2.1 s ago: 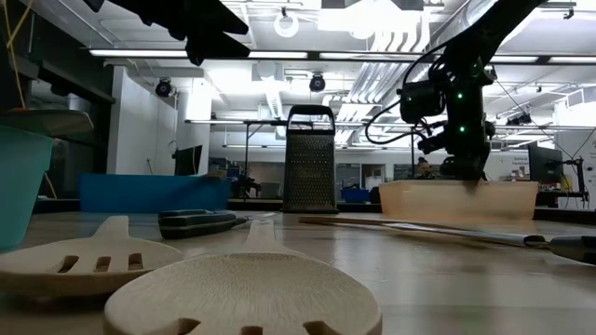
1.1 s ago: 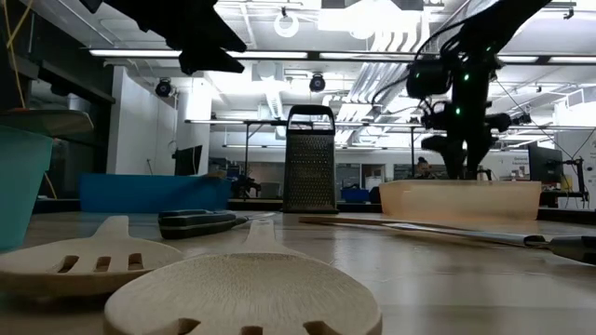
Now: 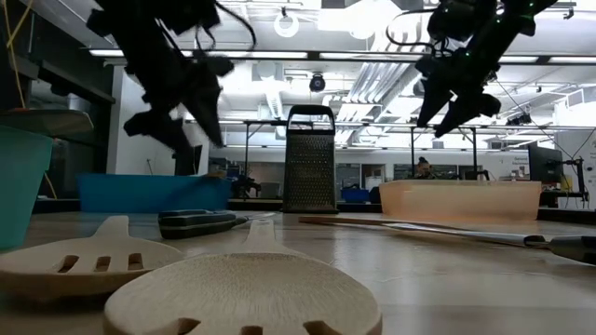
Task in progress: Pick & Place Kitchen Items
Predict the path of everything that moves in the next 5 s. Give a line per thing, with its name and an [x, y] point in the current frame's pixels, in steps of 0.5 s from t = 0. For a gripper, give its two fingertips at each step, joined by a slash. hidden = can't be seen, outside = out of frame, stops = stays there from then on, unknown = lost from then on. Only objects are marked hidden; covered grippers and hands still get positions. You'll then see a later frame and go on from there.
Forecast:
black-handled knife: [210, 216] [210, 216] [204, 216] [197, 216] [194, 216] [192, 216] [220, 191] [270, 154] [321, 117] [373, 47] [380, 19]
robot's left gripper: [194, 161]/[218, 148] [185, 188]/[211, 185] [175, 216]/[204, 217] [174, 220]/[192, 220] [176, 222]/[182, 223] [177, 217]/[182, 218] [200, 191]/[204, 192] [267, 151]/[270, 150] [327, 117]/[329, 114] [377, 41]/[378, 35] outside
robot's right gripper: [420, 127]/[436, 136] [416, 125]/[431, 134] [416, 124]/[430, 133] [415, 124]/[429, 132] [414, 122]/[427, 131] [412, 118]/[425, 129] [417, 116]/[430, 128] [446, 157]/[461, 159] [420, 134]/[431, 140] [403, 97]/[412, 106] [386, 27]/[392, 47]

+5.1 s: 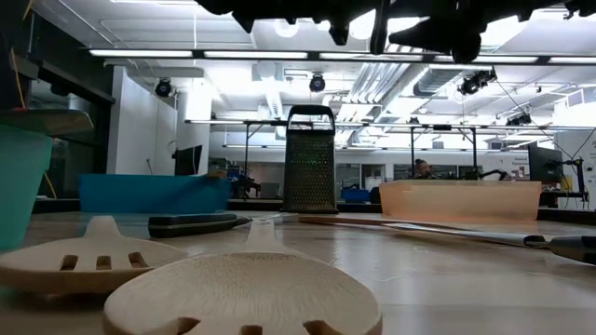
black-handled knife: [382, 13] [386, 6] [386, 5] [386, 6] [396, 15] [406, 39] [417, 79] [428, 121] [436, 157] [451, 166] [457, 184]
robot's left gripper: outside outside outside outside [368, 25]/[369, 1] [313, 63]/[314, 45] [294, 93]/[294, 77] [262, 74]/[259, 55] [230, 82]/[225, 61] [227, 90]/[222, 69] [226, 80]/[217, 57]
robot's right gripper: [384, 17]/[389, 39] outside/[380, 15] outside/[379, 6] outside/[378, 7] [381, 18]/[384, 24] [401, 45]/[405, 49] [423, 110]/[427, 110] [442, 141]/[446, 139] [459, 173]/[461, 170] [482, 178]/[482, 173] [489, 190]/[489, 186]

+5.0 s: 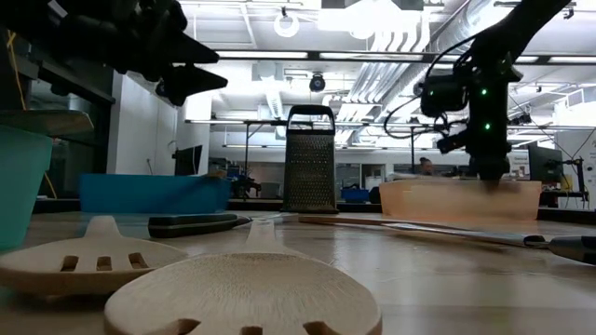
black-handled knife: [457, 184] [468, 205] [469, 208] [470, 210] stops
robot's left gripper: [226, 80]/[217, 57] [215, 56]/[202, 31] [201, 53]/[188, 28] [199, 59]/[186, 35] [196, 68]/[183, 45] [195, 72]/[182, 49] [195, 71]/[182, 49] [195, 73]/[182, 50] [191, 82]/[178, 59] stops
robot's right gripper: [489, 190]/[489, 186] [496, 200]/[495, 196] [496, 198]/[494, 186] [471, 168]/[479, 162] [470, 141]/[484, 144] [494, 110]/[512, 119] [495, 36]/[512, 75] [565, 42]/[587, 92] outside [586, 210]/outside outside

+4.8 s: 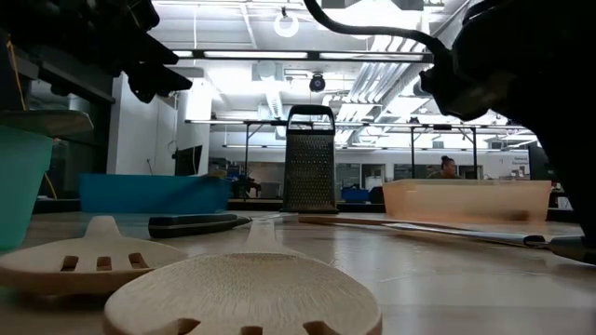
black-handled knife: [538, 242] [537, 242] [536, 242] [532, 242] [529, 224] [526, 160] [517, 115] [490, 119] [458, 128] [459, 134] [460, 140]
robot's right gripper: outside outside outside outside [594, 240]/outside [569, 153]/[573, 154] [547, 118]/[549, 117] [509, 120]/[509, 118] [474, 129]/[474, 126] [469, 136]/[469, 133] [472, 139]/[472, 137]

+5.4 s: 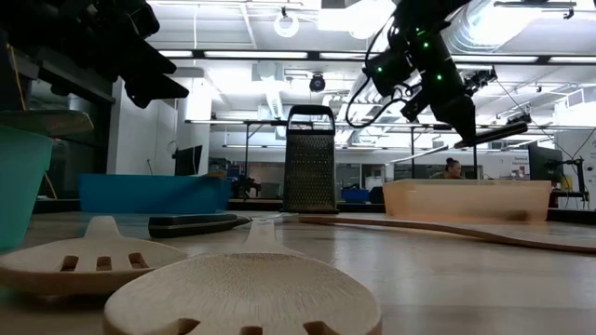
black-handled knife: [461, 145] [460, 160] [459, 177] [460, 185] [462, 201] [463, 209] stops
robot's left gripper: [187, 92]/[175, 70] [187, 92]/[175, 70] [185, 94]/[173, 73] [185, 94]/[173, 72] [186, 95]/[175, 74] [191, 110]/[191, 93] [197, 143]/[205, 123] [200, 169]/[218, 156] [205, 178]/[228, 168] [201, 199]/[229, 194] [200, 215]/[228, 217]
robot's right gripper: [477, 141]/[476, 139] [481, 149]/[481, 148] [478, 174]/[477, 172] [478, 186]/[477, 183] [478, 186]/[477, 180] [460, 166]/[466, 159] [449, 130]/[458, 128] [446, 122]/[454, 121] stops

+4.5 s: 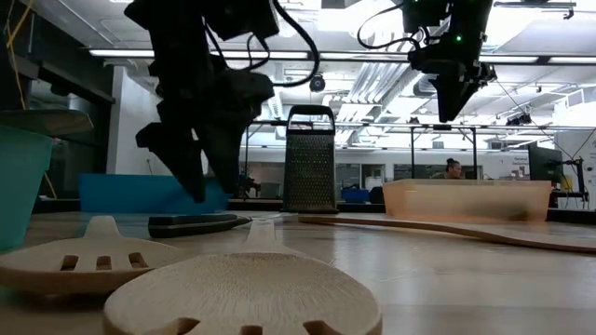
black-handled knife: [221, 223] [221, 223] [219, 222] [217, 220] [230, 169] [252, 97] [269, 79] [275, 74] [290, 26] [292, 9] [292, 7]
robot's left gripper: [202, 198]/[230, 192] [200, 214]/[228, 216] [197, 224]/[222, 227] [204, 225]/[211, 227] [198, 189]/[202, 191] [234, 100]/[238, 99] [262, 89]/[265, 87] [277, 81]/[279, 77] [296, 25]/[295, 18] [299, 11]/[297, 3] [298, 9]/[296, 1]
robot's right gripper: [444, 122]/[451, 120] [444, 122]/[451, 120] [444, 122]/[451, 120] [444, 122]/[451, 120] [444, 122]/[451, 120] [436, 122]/[442, 121] [421, 149]/[423, 150] [387, 108]/[389, 114] [352, 61]/[356, 75] [315, 20]/[319, 46] [274, 15]/[283, 44]

